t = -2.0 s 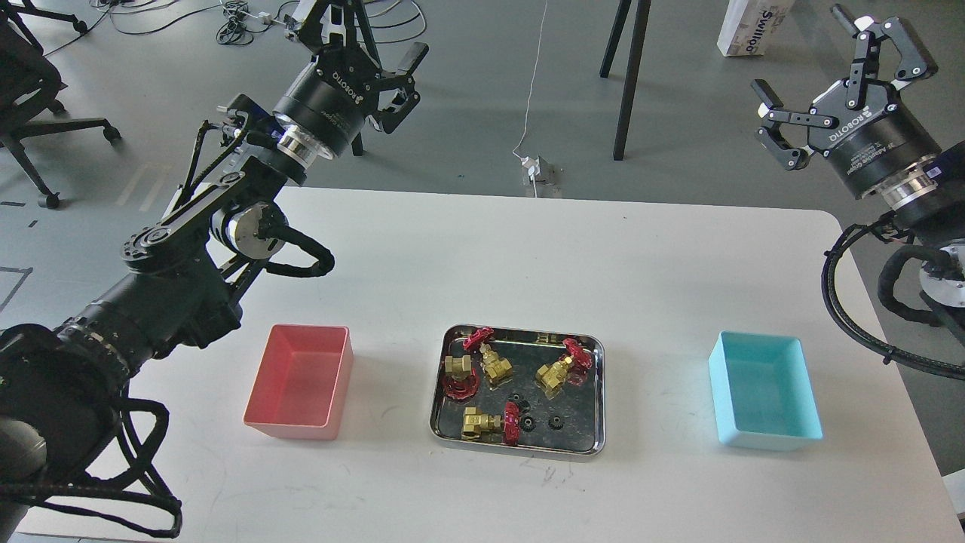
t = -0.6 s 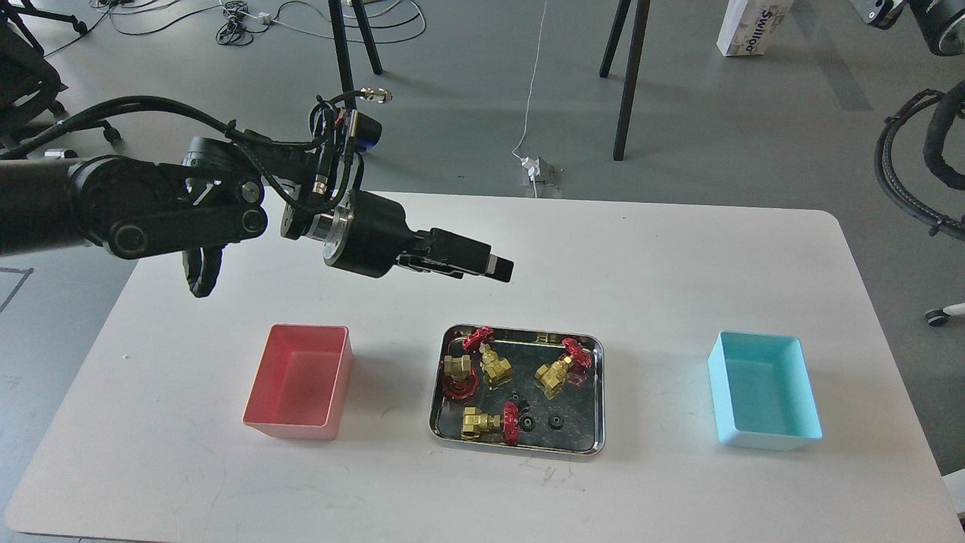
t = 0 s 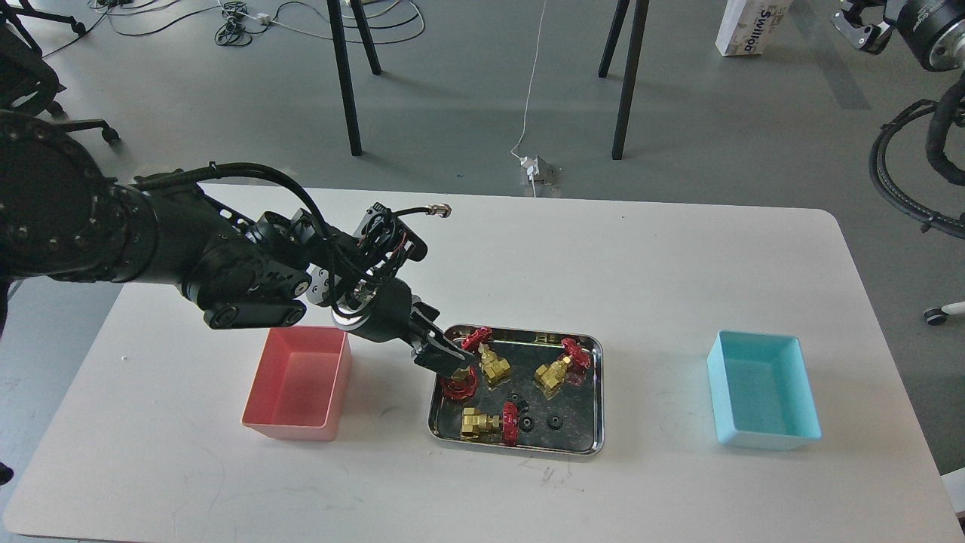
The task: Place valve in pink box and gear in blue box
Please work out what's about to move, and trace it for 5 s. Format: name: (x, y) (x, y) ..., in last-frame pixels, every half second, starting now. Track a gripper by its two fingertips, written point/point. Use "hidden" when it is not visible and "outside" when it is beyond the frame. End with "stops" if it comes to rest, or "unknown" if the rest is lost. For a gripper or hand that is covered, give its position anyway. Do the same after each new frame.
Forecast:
brass valve with red handwheel: (460, 377) (460, 377) (460, 377) (461, 377) (464, 379) (465, 372) (443, 337) (380, 326) (299, 343) (296, 360) (306, 375)
robot's left gripper: (457, 360)/(423, 322) (453, 385)/(422, 352) (468, 377)/(439, 348) (469, 385)/(447, 361) (462, 383)/(449, 368) (458, 372)/(454, 367) (434, 340)/(430, 336) (363, 300)/(359, 296) (287, 344)/(282, 340) (279, 368)/(273, 363) (297, 379)/(284, 367)
robot's right gripper: outside outside outside outside/(833, 11) outside/(832, 19) outside/(833, 27) outside/(829, 7) outside outside outside outside/(799, 8)

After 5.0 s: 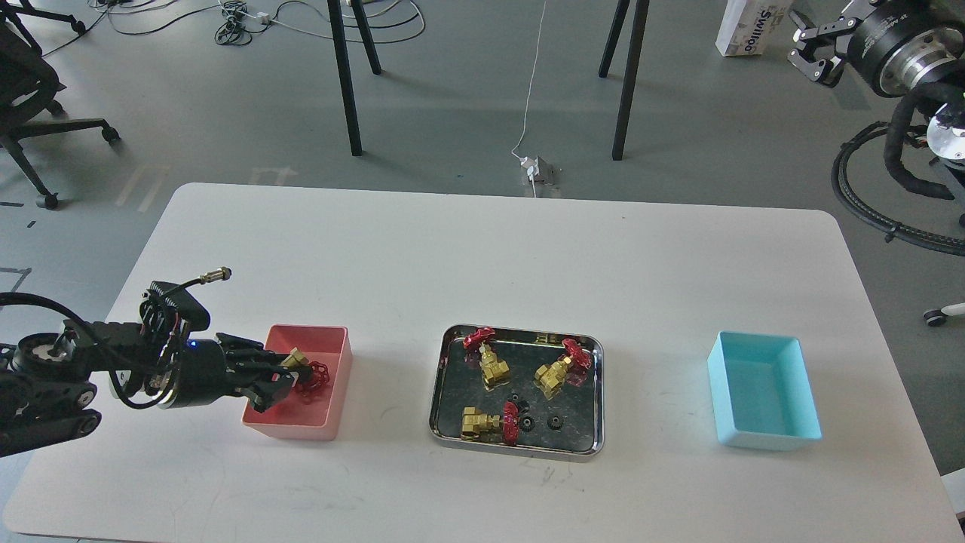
robot's left gripper: (297, 379)/(284, 367) (307, 364)/(279, 341) (361, 195)/(338, 204) outside/(439, 38) outside/(452, 54) outside/(464, 63) (405, 2)/(462, 74) (402, 18)/(457, 87) (399, 28)/(453, 95) (404, 31)/(459, 98) (407, 34)/(461, 101)
robot's right gripper: outside/(799, 8) outside/(801, 17) outside/(776, 40) (565, 197)/(617, 191) (567, 426)/(593, 371) (569, 434)/(582, 391) (564, 423)/(577, 385) (561, 439)/(574, 401) (550, 444)/(561, 410) (553, 440)/(563, 411) (552, 430)/(561, 408)

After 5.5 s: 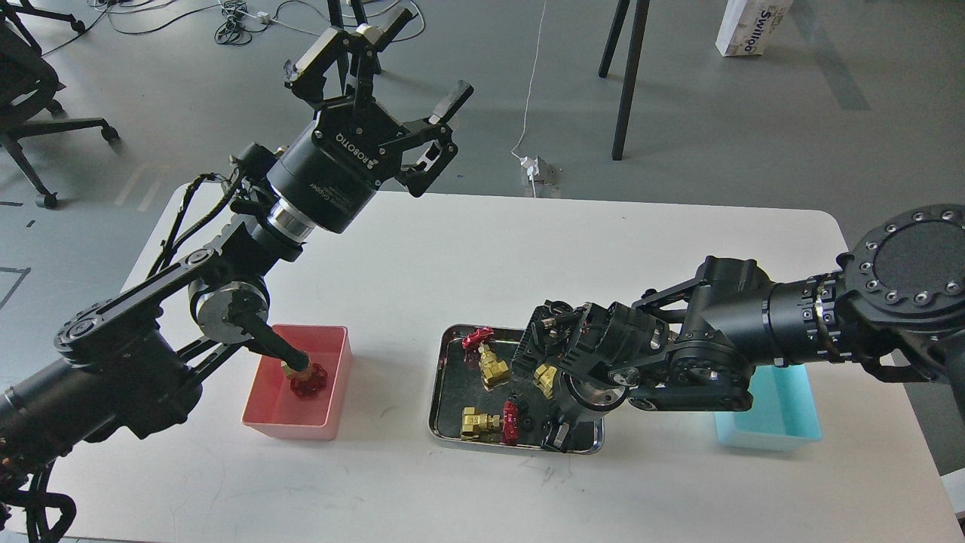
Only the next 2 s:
robot's left gripper: (410, 39)/(464, 105) (408, 46)/(463, 112) (432, 57)/(484, 122) (434, 68)/(481, 131) (330, 23)/(372, 83)
robot's right gripper: (548, 427)/(553, 414) (554, 349)/(561, 340) (764, 321)/(776, 318) (747, 349)/(805, 346) outside/(740, 71)

